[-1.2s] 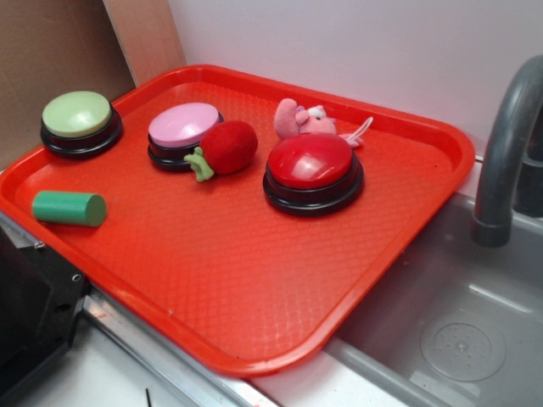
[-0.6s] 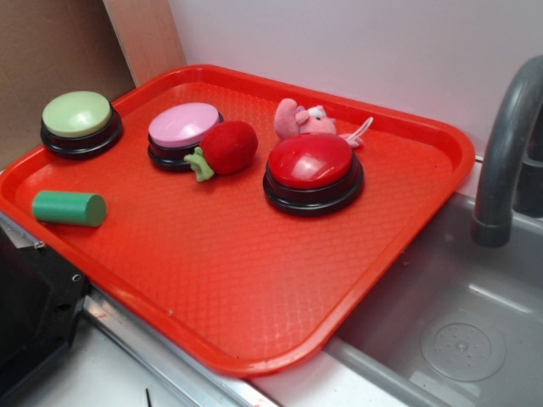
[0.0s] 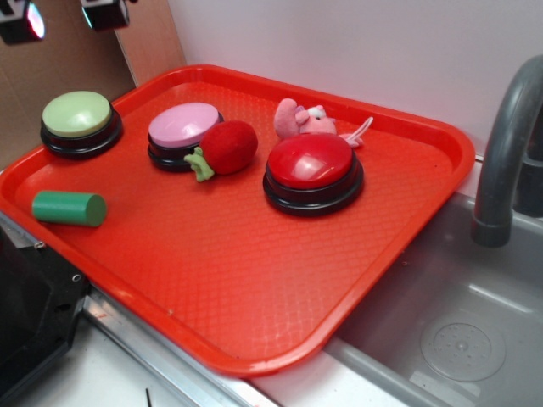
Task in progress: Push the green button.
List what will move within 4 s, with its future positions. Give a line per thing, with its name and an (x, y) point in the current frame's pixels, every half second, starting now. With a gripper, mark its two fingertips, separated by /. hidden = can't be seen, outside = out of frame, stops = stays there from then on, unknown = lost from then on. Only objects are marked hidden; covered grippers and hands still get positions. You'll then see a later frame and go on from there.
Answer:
robot's right gripper: (37, 34)/(105, 22) (47, 74)/(106, 52) (49, 112)/(106, 94) (50, 114)/(106, 99) (51, 115)/(108, 100) (56, 105)/(116, 95) (59, 92)/(121, 82) (64, 82)/(128, 71) (74, 69)/(139, 57)

